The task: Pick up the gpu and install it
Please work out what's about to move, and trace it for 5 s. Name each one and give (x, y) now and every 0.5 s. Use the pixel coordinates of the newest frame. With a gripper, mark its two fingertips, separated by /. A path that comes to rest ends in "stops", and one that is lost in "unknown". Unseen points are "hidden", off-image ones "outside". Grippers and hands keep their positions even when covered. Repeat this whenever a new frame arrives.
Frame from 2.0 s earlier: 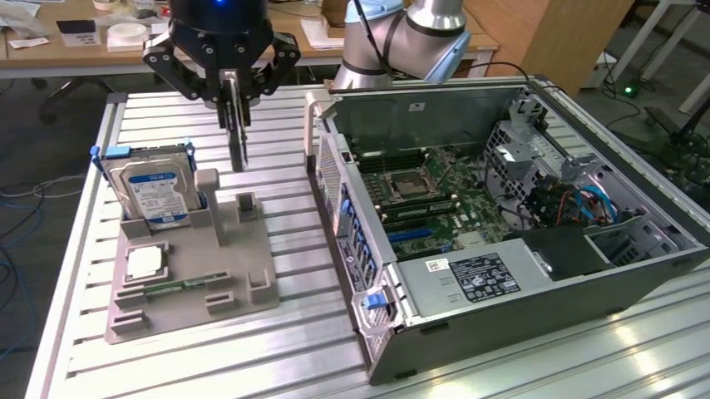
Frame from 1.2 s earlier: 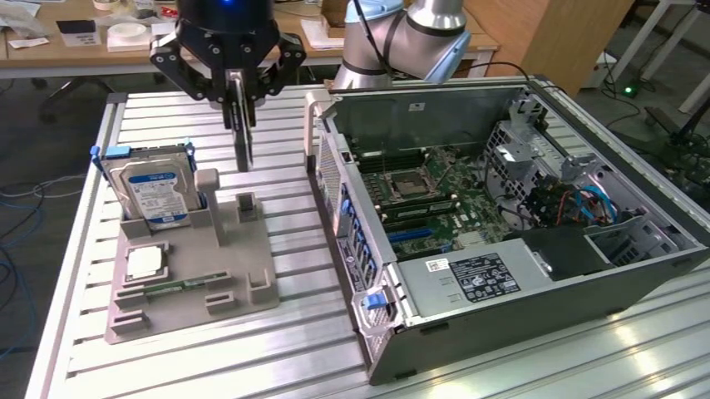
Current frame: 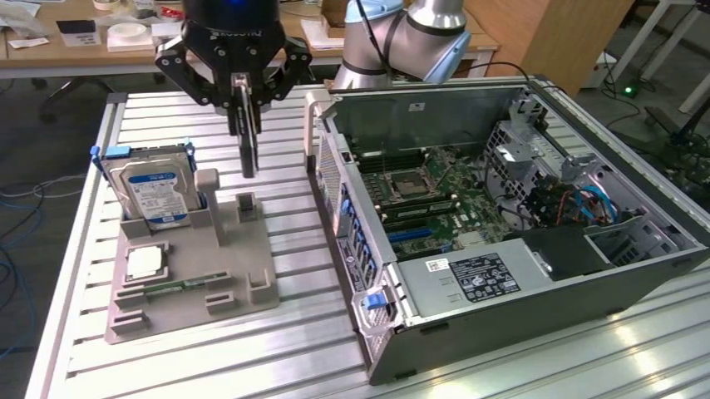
black graphics card: (245, 126) (246, 126) (247, 126) (248, 126) (250, 126) (252, 126) (254, 125) (256, 125) (259, 125) stops
gripper: (253, 128)/(236, 129) (254, 128)/(236, 130) (255, 128)/(237, 130) (256, 128)/(238, 129) (257, 128)/(240, 129) (259, 128)/(241, 129) (261, 128)/(243, 129) (263, 128)/(246, 129) (265, 128)/(248, 129) stops

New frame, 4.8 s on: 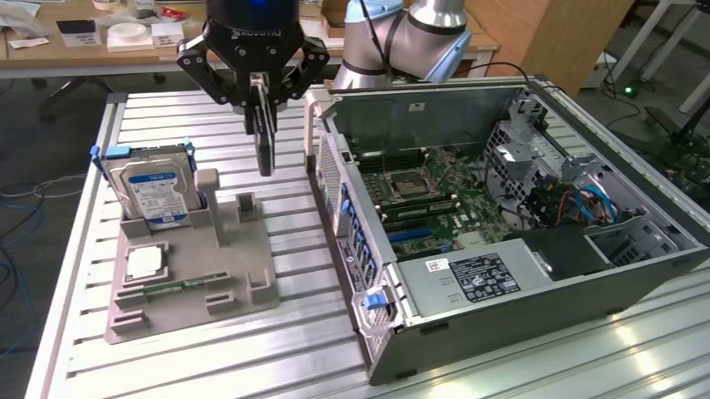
black graphics card: (263, 125) (265, 125) (267, 124) (269, 124) (272, 124) (274, 124) (276, 124) (278, 124) (281, 124) (284, 124) (287, 124)
gripper: (269, 127)/(251, 128) (271, 127)/(253, 128) (273, 127)/(256, 128) (275, 127)/(258, 128) (277, 127)/(260, 128) (279, 126)/(261, 128) (281, 126)/(263, 127) (283, 126)/(266, 127) (286, 126)/(269, 127) stops

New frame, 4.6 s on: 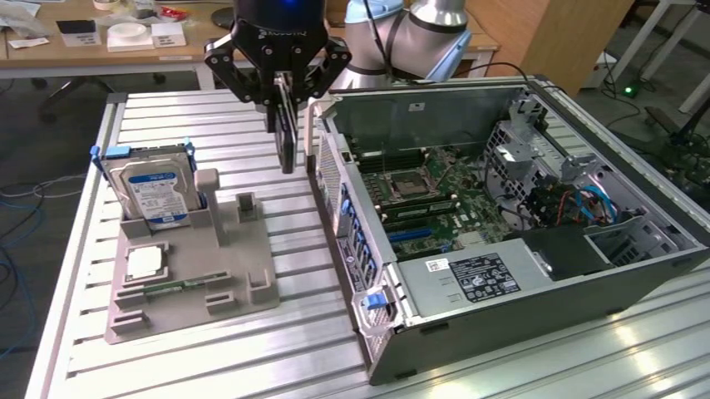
black graphics card: (285, 124) (288, 124) (290, 123) (293, 123) (296, 123) (299, 123) (303, 123) (305, 122) (308, 122) stops
gripper: (289, 126)/(272, 127) (291, 125)/(274, 126) (294, 125)/(277, 126) (297, 125)/(280, 126) (300, 125)/(283, 126) (302, 125)/(286, 126) (305, 124)/(289, 125) (308, 124)/(291, 125) (310, 124)/(293, 125) stops

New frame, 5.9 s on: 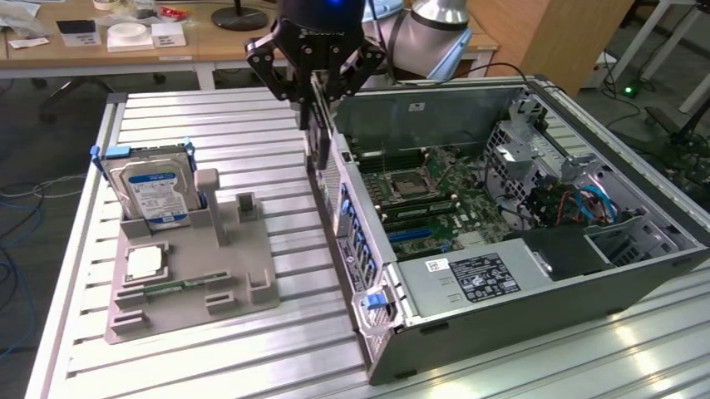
black graphics card: (318, 122) (321, 121) (324, 121) (326, 121) (329, 121) (333, 121) (336, 121) (339, 121) (342, 121) (345, 121) (348, 120)
gripper: (319, 123)/(303, 124) (321, 123)/(305, 124) (324, 123)/(308, 124) (326, 123)/(311, 124) (329, 123)/(313, 124) (331, 122)/(316, 123) (335, 122)/(319, 123) (337, 122)/(322, 123) (339, 122)/(323, 123) stops

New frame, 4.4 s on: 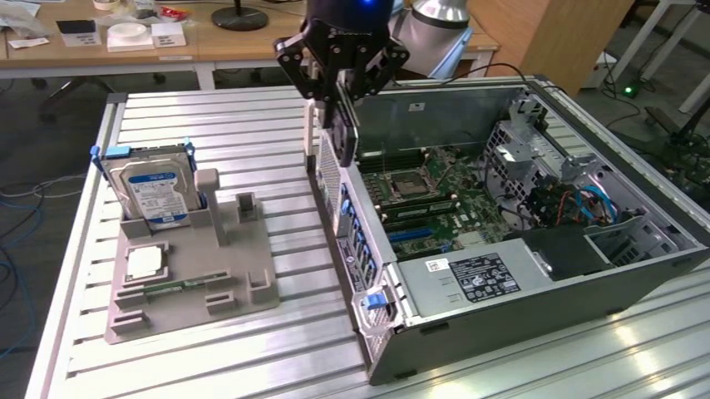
black graphics card: (344, 121) (347, 120) (351, 120) (355, 120) (359, 120) (369, 120) (376, 120) (379, 119) (382, 119) (386, 119) (389, 119)
gripper: (341, 122)/(325, 123) (344, 121)/(328, 122) (348, 121)/(332, 122) (351, 121)/(336, 122) (356, 121)/(341, 122) (360, 120)/(345, 121) (371, 120)/(356, 121) (375, 119)/(360, 120) (377, 119)/(363, 120) stops

